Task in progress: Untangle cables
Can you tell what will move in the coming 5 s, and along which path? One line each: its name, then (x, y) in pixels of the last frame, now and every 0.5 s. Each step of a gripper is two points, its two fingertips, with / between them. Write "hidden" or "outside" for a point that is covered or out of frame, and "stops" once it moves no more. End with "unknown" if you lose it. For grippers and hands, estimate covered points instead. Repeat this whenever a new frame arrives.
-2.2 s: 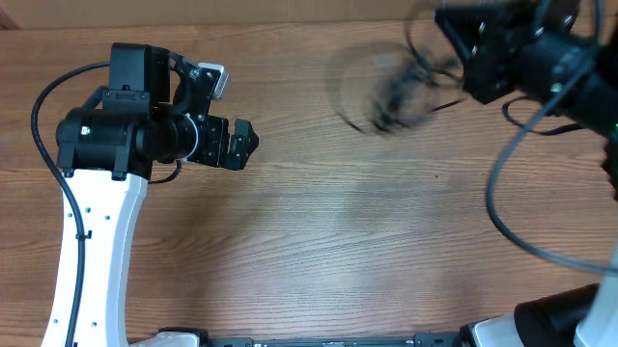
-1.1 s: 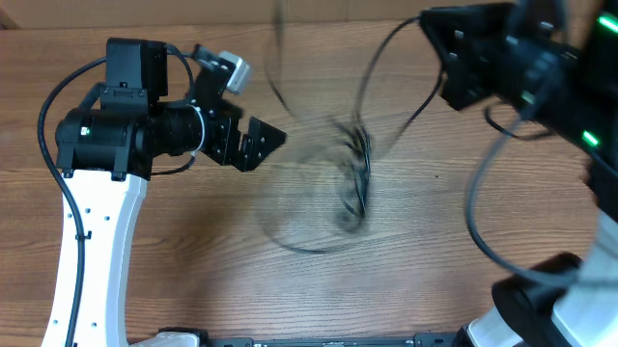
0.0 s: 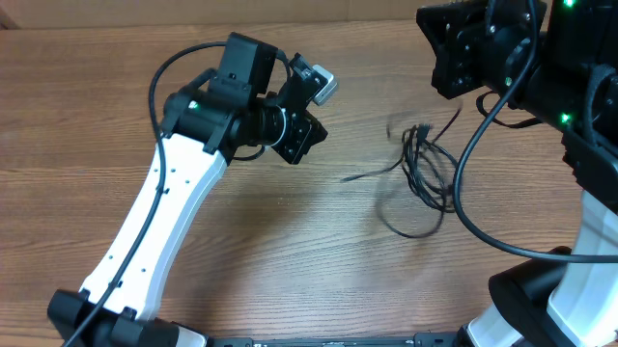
thick black cable with silver plug: (423, 175) (447, 179) (447, 179) (447, 179) (447, 179) (447, 179) (447, 179) (427, 169) (358, 131) (352, 139) (399, 177)
thin black cable: (427, 177) (456, 193) (456, 193) (456, 193) (456, 193) (456, 193) (456, 193) (436, 180) (364, 128) (355, 126) (401, 172)
black cable with black plugs: (427, 175) (454, 190) (454, 190) (454, 190) (454, 190) (454, 190) (454, 190) (434, 178) (367, 126) (360, 122) (402, 167)
robot's left gripper: (324, 133)/(324, 133) (306, 116)/(342, 145) (270, 87)/(318, 116) (263, 92)/(312, 120) (261, 99)/(309, 126) (261, 100)/(309, 127) (259, 108)/(307, 134) (258, 114)/(306, 140) (255, 113)/(303, 138) (265, 95)/(312, 123) (313, 106)/(346, 140)
robot's right gripper: (424, 16)/(424, 16) (411, 37)/(465, 22) (406, 56)/(456, 81) (409, 100)/(437, 129) (415, 114)/(429, 145) (408, 109)/(420, 143) (426, 131)/(438, 166) (420, 150)/(420, 150) (336, 66)/(336, 66) (394, 78)/(394, 78) (397, 82)/(397, 82)

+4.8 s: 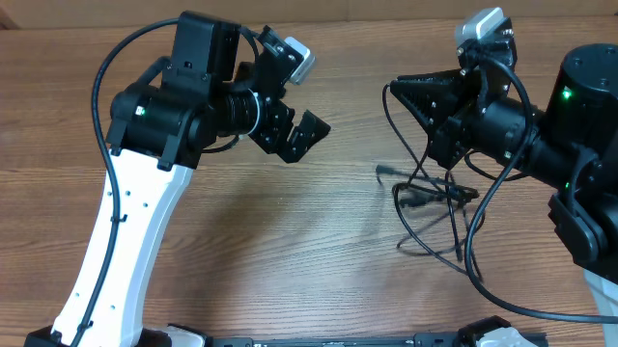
thick black cable with silver plug: (435, 202) (346, 138) (436, 195) (372, 175) (363, 131) (249, 163) (236, 152) (239, 136) (229, 127) (229, 125) (226, 118)
thin black cable: (435, 199) (350, 133) (435, 185) (377, 172) (361, 135) (252, 186) (250, 184) (258, 164) (246, 160) (256, 161) (280, 157)
black cable with black plugs: (433, 193) (357, 129) (433, 179) (380, 164) (365, 133) (252, 189) (253, 193) (266, 179) (253, 177) (286, 164) (364, 127)
robot's left gripper: (288, 96)/(329, 130) (346, 120)/(362, 161) (370, 152)/(371, 163) (375, 148)/(378, 166) (315, 98)/(315, 98) (195, 102)/(195, 103) (209, 8)/(209, 8) outside outside (167, 15)/(168, 15) (137, 23)/(138, 23)
robot's right gripper: (396, 83)/(396, 83) (409, 76)/(409, 76) (429, 69)/(429, 69) (433, 71)/(433, 71) (461, 77)/(461, 77) (555, 34)/(555, 34) (432, 81)/(461, 77) (313, 180)/(331, 154) (274, 187)/(287, 153) (291, 183)/(291, 183) (382, 66)/(382, 66)

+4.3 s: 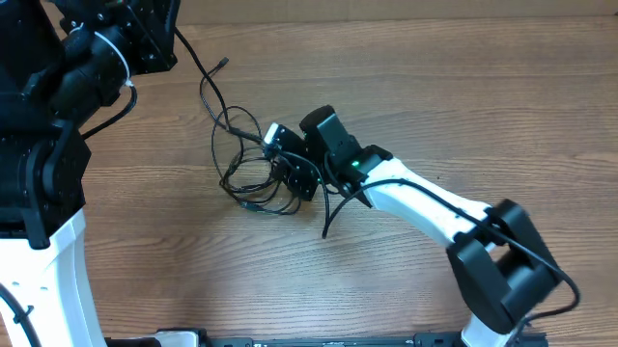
thick black cable with silver plug: (230, 127) (227, 121) (225, 114) (222, 108) (220, 114) (219, 120) (218, 125) (221, 124) (224, 123) (224, 122) (219, 122)
thin black cable: (247, 162) (270, 159) (294, 156) (317, 152) (323, 159) (328, 166) (333, 172) stops
black cable with black plugs: (255, 178) (333, 142) (410, 106) (488, 69) (526, 82) (563, 94) (593, 100) (592, 81) (590, 62) (592, 48) (595, 43)
robot's left gripper: outside (138, 19)/(138, 19) (133, 46)/(134, 46) (100, 68)/(100, 68) (83, 99)/(84, 99) (79, 100)/(79, 100) (71, 99)/(71, 98) (87, 65)/(87, 65) (99, 79)/(99, 79) (97, 91)/(98, 91) (84, 93)/(84, 93)
robot's right gripper: (276, 173)/(277, 172) (331, 101)/(331, 101) (418, 36)/(418, 36) outside outside outside outside outside (587, 28)/outside outside (409, 57)/(444, 55)

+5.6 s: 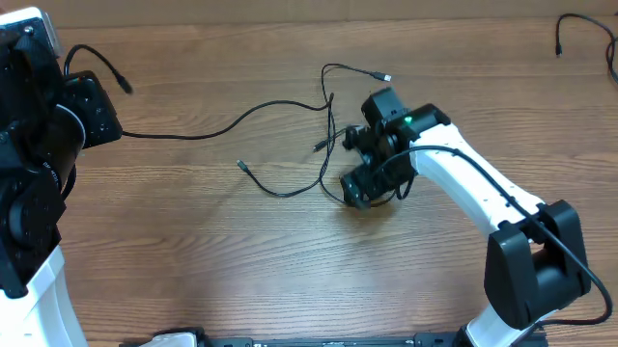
thick black cable with silver plug: (218, 120) (221, 118) (223, 121) (216, 97) (222, 139) (220, 112) (239, 139) (180, 181) (121, 224) (21, 241) (39, 216)
thin black cable: (333, 172) (333, 172) (335, 178) (345, 140) (410, 94) (502, 52) (563, 82) (586, 59) (608, 37) (488, 53) (536, 43)
robot's left gripper: (81, 89)/(82, 89) (93, 85)/(93, 85) (95, 92)/(95, 92) (93, 82)/(93, 81) (87, 81)/(87, 81) outside outside outside outside outside outside
robot's right gripper: (349, 201)/(382, 180) (335, 218)/(353, 188) (347, 210)/(347, 210) (329, 101)/(329, 101) outside outside outside outside outside outside outside

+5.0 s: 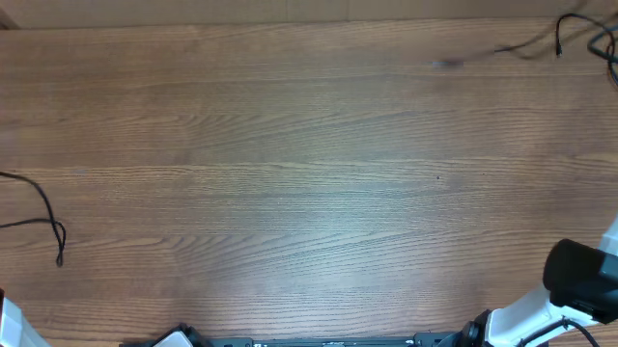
thick black cable with silver plug: (39, 216) (43, 216) (43, 214) (44, 215) (44, 216) (44, 217) (45, 219) (46, 222) stops
thin black cable: (536, 43) hidden (597, 154) (604, 173) (594, 162) (583, 150) (566, 133) (566, 133) (569, 128) (583, 121) (594, 121)
robot's right gripper: outside outside outside outside outside outside (602, 82)/outside (543, 152)/(543, 152) (514, 137)/(514, 137) (565, 136)/(565, 136) outside

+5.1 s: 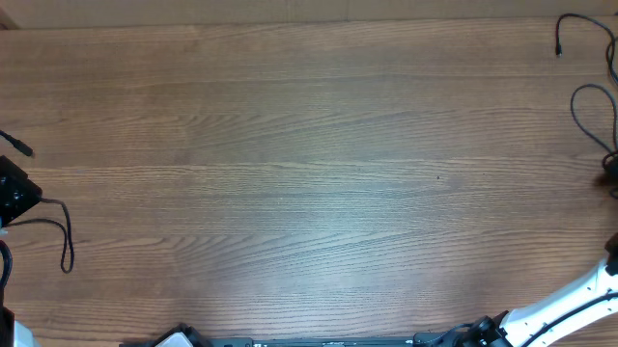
thick black cable with silver plug: (46, 225) (53, 159) (179, 125) (266, 99) (272, 108) (292, 97) (420, 113) (466, 122) (508, 134) (517, 159) (517, 159)
robot's left gripper: outside (21, 48)/(21, 48) outside outside outside outside outside outside (153, 41)/(206, 29) (158, 37)/(216, 24) (160, 41)/(218, 29)
robot's right gripper: (616, 159)/(616, 159) (566, 13)/(569, 13) (414, 52)/(415, 52) (337, 90)/(373, 62) (316, 58)/(350, 25) (342, 72)/(342, 72) (472, 9)/(472, 9) (476, 20)/(476, 20) (607, 10)/(612, 12) outside (564, 61)/(593, 105)

